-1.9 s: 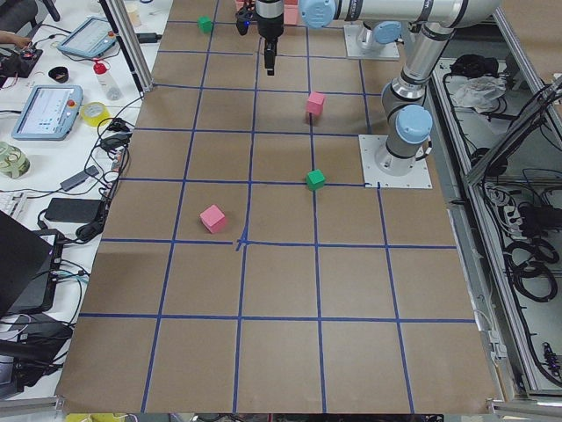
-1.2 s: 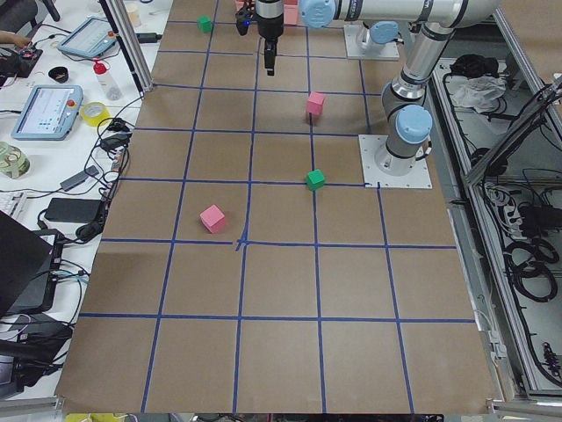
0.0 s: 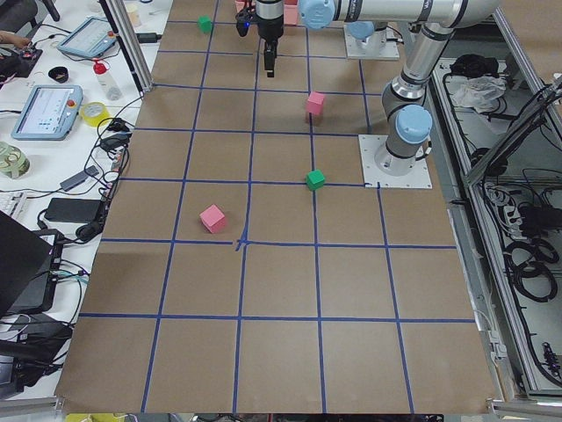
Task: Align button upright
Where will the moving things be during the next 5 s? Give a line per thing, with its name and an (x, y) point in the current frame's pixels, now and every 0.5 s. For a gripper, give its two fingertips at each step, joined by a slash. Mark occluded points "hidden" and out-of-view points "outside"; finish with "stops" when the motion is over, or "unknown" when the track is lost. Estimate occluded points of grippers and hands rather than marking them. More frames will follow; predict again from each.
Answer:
robot's left gripper: (271, 78)/(274, 60) (271, 78)/(274, 61) (271, 79)/(274, 61) (271, 79)/(274, 62) (272, 79)/(274, 62) (272, 80)/(275, 62) (272, 81)/(275, 64) (270, 84)/(273, 66) (266, 83)/(269, 66) (267, 88)/(270, 71) (268, 89)/(270, 72)
robot's right gripper: outside outside (266, 1)/outside (266, 4)/outside (265, 8)/outside (265, 10)/(264, 1) (267, 11)/(266, 2) (268, 10)/(268, 1) (271, 12)/(270, 3) stops

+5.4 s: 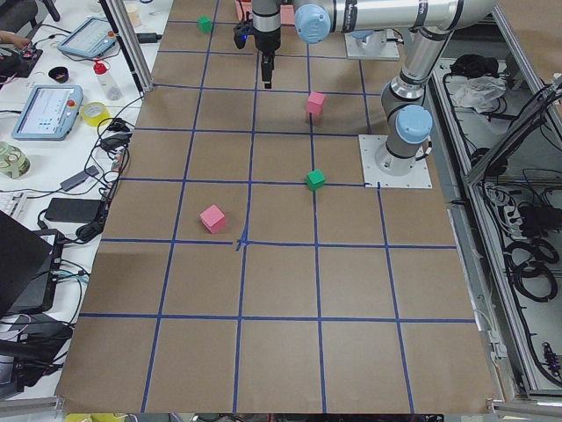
yellow-capped push button: hidden hidden hidden hidden (259, 73) (259, 81) (260, 90) stops
robot's left gripper: (269, 89)/(271, 72) (269, 89)/(271, 72) (275, 91)/(277, 74) (286, 88)/(288, 71) (299, 92)/(300, 75) (301, 97)/(302, 79) (298, 101)/(300, 84) (296, 105)/(298, 88) (294, 107)/(297, 91) (292, 102)/(295, 86) (290, 95)/(292, 79)
robot's right gripper: (270, 7)/(269, 3) outside outside (251, 34)/(251, 28) (260, 74)/(259, 67) (260, 90)/(257, 84) (261, 92)/(258, 86) (258, 82)/(254, 71) (260, 33)/(257, 22) outside outside

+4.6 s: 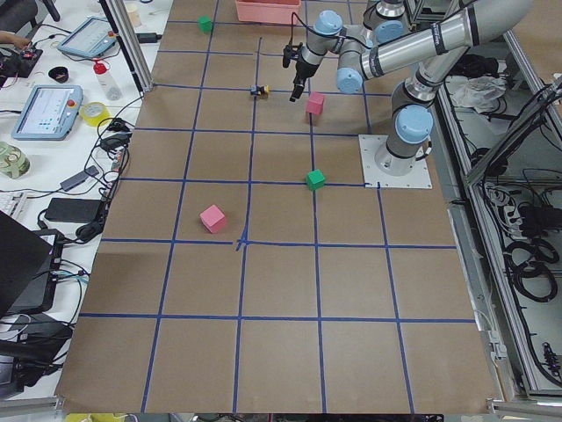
robot's left gripper: (292, 102)/(295, 86) (290, 94)/(292, 78) (285, 92)/(288, 75) (283, 91)/(286, 76) (279, 92)/(282, 77) (274, 94)/(277, 80) (271, 96)/(272, 82) (268, 97)/(269, 84) (266, 97)/(267, 85) (268, 95)/(269, 88) (270, 88)/(270, 81)

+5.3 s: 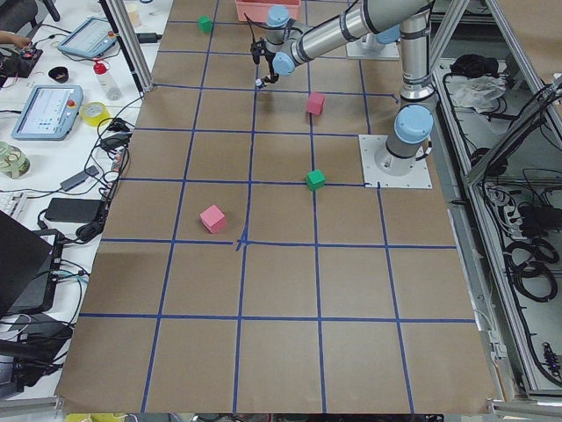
yellow-capped push button: (262, 83) hidden hidden hidden hidden hidden hidden hidden hidden (275, 85) (275, 85)
robot's left gripper: (272, 84)/(271, 77) (279, 80)/(275, 73) (282, 77)/(276, 71) (283, 74)/(276, 69) (281, 75)/(274, 71) (281, 78)/(273, 75) (281, 80)/(264, 73) (260, 77)/(243, 64) (243, 87)/(234, 67) (251, 100)/(250, 82) (263, 88)/(263, 69)

